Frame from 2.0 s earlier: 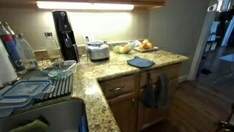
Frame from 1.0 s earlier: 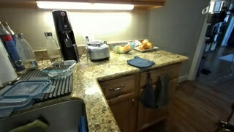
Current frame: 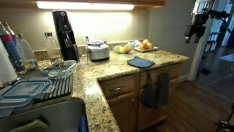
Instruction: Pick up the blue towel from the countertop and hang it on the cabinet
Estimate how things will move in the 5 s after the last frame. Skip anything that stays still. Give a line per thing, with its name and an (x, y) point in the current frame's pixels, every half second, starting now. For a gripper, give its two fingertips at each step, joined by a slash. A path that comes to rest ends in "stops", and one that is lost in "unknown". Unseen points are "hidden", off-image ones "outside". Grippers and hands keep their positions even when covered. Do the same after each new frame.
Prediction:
gripper: (195, 43)/(187, 43) (182, 51)/(171, 50) (171, 54)/(159, 51) (167, 56)/(156, 54) (159, 59)/(149, 59) (153, 57)/(144, 57) (148, 58)/(139, 58) (147, 60)/(138, 60) (146, 60)/(139, 61) (144, 61)/(140, 61) (143, 60)/(142, 60)

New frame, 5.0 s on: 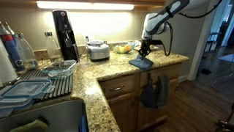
blue towel: (141, 62) (145, 63) (150, 65) (152, 67) (156, 70) (162, 76) (164, 81) (164, 85) (165, 88) (165, 89) (163, 91)
gripper: (143, 60)/(142, 60) (146, 58)/(145, 58) (152, 59)/(151, 59) (152, 59)/(151, 59) (154, 62)/(153, 62) (161, 67)/(160, 67) (162, 73)/(161, 73) (163, 78)/(162, 78) (163, 79)/(162, 79) (164, 83)/(163, 83) (164, 88)/(163, 88)

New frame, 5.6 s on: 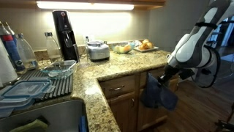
blue towel: (162, 92) (160, 90) (162, 92) (162, 93) (161, 94) (163, 95) (162, 95) (161, 94) (160, 93) (162, 90) (164, 89)
gripper: (160, 86)/(159, 87) (159, 84)/(158, 84) (162, 87)/(161, 87) (160, 87)/(159, 88) (160, 87)/(159, 88) (162, 90)/(162, 90) (161, 91)/(160, 91) (160, 88)/(159, 88) (160, 87)/(159, 87) (162, 82)/(161, 82) (165, 82)/(164, 82)

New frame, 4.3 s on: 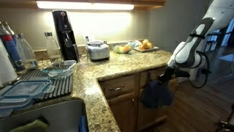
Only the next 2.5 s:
blue towel: (160, 92) (164, 89) (165, 89) (163, 91) (158, 96) (154, 95)
gripper: (160, 85)/(160, 85) (164, 81)/(163, 81) (165, 82)/(164, 82) (164, 85)/(163, 85) (165, 86)/(161, 86) (167, 85)/(160, 85)

